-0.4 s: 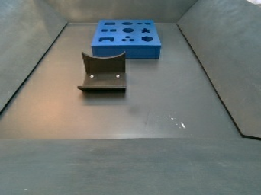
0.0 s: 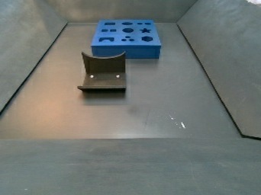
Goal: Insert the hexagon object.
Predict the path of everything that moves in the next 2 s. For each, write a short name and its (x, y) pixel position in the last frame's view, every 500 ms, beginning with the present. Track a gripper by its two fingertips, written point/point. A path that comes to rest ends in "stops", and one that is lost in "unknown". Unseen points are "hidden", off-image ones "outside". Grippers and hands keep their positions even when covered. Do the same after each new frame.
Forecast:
green hexagonal peg: hidden (139, 5) (144, 18) (147, 23) (149, 28)
robot gripper: outside (133, 1)/(147, 2) (137, 13)/(152, 14) (141, 18)/(155, 18) (143, 24)/(156, 25)

